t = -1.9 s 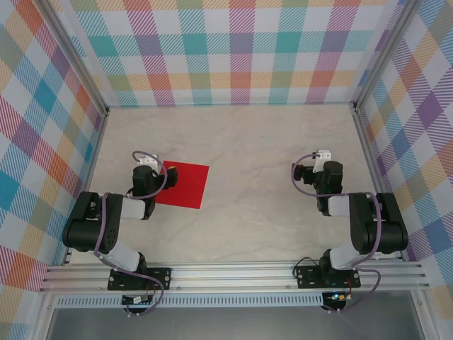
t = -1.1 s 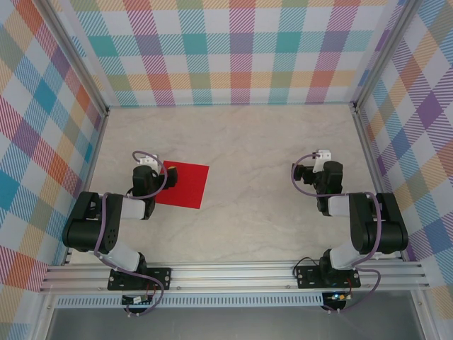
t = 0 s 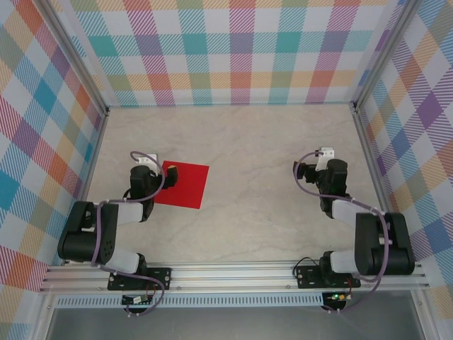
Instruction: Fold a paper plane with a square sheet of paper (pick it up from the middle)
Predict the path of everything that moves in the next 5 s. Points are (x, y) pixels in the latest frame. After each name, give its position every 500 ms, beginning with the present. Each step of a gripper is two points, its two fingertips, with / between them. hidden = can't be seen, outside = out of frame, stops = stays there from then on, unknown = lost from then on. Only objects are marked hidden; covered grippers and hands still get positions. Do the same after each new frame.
red square paper sheet: (180, 184) (180, 184) (180, 184) (180, 184) (180, 184) (189, 186) (212, 189) (220, 190) (223, 190) stops
robot's left gripper: (148, 167)/(172, 167) (134, 159)/(158, 152) (131, 169)/(152, 156) (140, 185)/(161, 172) (138, 186)/(158, 171) (137, 188)/(156, 173) (149, 192)/(166, 177) (152, 191)/(169, 177) (156, 190)/(173, 177) (156, 192)/(172, 178) (153, 197)/(170, 182)
robot's right gripper: (298, 161)/(322, 161) (301, 151)/(323, 159) (253, 171)/(269, 182) (206, 176)/(225, 184) (181, 178)/(201, 184) (183, 184)/(204, 187) (226, 189)/(247, 187) (213, 194)/(233, 195) (224, 200)/(242, 198) (232, 201)/(249, 195) (223, 198)/(240, 195)

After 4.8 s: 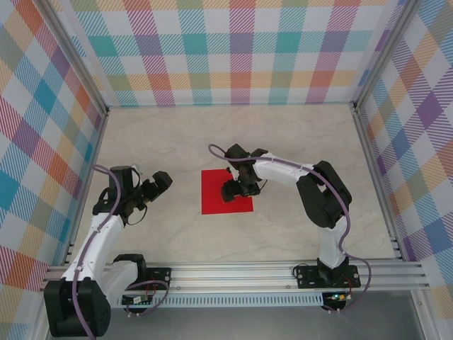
robot's left gripper: (153, 194)/(169, 180) (155, 195)/(171, 181) (158, 195)/(174, 181) (159, 196)/(175, 183) (159, 194)/(175, 180) (162, 195)/(178, 182) (164, 198)/(180, 185) (169, 199)/(185, 187) stops
robot's right gripper: (228, 200)/(245, 196) (229, 201)/(245, 198) (234, 205)/(248, 198) (232, 191)/(251, 186) (226, 187)/(248, 187) (223, 181)/(247, 181) (223, 187)/(247, 186) (221, 190)/(244, 187) stops

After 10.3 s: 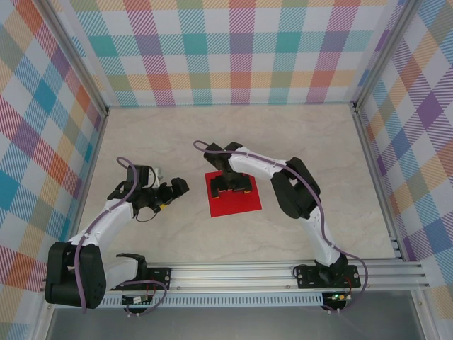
red square paper sheet: (233, 191) (233, 191) (231, 191) (231, 191) (226, 189) (233, 193) (236, 193) (238, 192) (239, 193) (240, 193) (242, 195)
robot's left gripper: (171, 201)/(188, 189) (171, 201)/(188, 190) (171, 201)/(188, 190) (171, 202)/(188, 190) (172, 202)/(189, 190) (176, 202)/(193, 191) (197, 201)/(214, 193) (215, 193)/(230, 186) (226, 188)/(234, 185) (231, 188)/(233, 187) (236, 194)/(236, 194)
robot's right gripper: (220, 196)/(244, 192) (221, 198)/(244, 195) (224, 198)/(241, 196) (227, 197)/(237, 195) (226, 190)/(233, 190) (232, 191)/(238, 195) (240, 196)/(249, 201) (242, 194)/(252, 199) (243, 196)/(253, 201) stops

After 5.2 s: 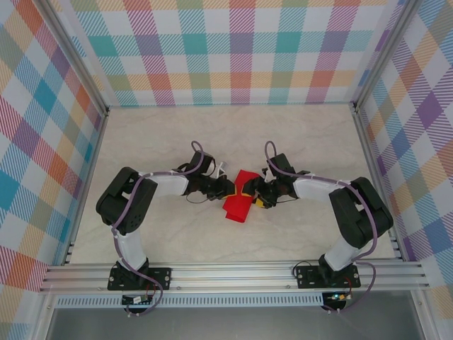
red square paper sheet: (243, 196) (245, 196) (246, 193) (244, 194) (241, 195) (240, 191) (232, 184) (222, 183) (227, 190) stops
robot's left gripper: (236, 194)/(237, 194) (229, 191)/(238, 188) (225, 189)/(235, 185) (225, 190)/(234, 187) (224, 191)/(234, 187) (221, 190)/(231, 187) (199, 184)/(210, 180) (187, 187)/(200, 182) (194, 191)/(207, 186) stops
robot's right gripper: (243, 194)/(253, 201) (247, 197)/(255, 201) (246, 192)/(255, 197) (244, 191)/(253, 199) (241, 194)/(250, 200) (243, 196)/(249, 200) (231, 184)/(237, 187) (222, 186)/(229, 190) (228, 190)/(238, 195) (232, 191)/(244, 195) (232, 192)/(244, 195)

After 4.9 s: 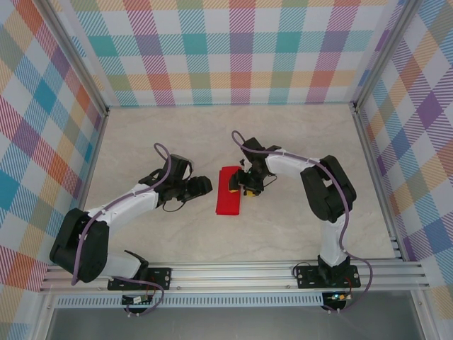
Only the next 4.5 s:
robot's left gripper: (197, 192)/(210, 188) (198, 193)/(210, 189) (198, 194)/(210, 189) (198, 194)/(210, 190) (201, 195)/(210, 192) (214, 189)/(214, 189) (220, 190)/(220, 190) stops

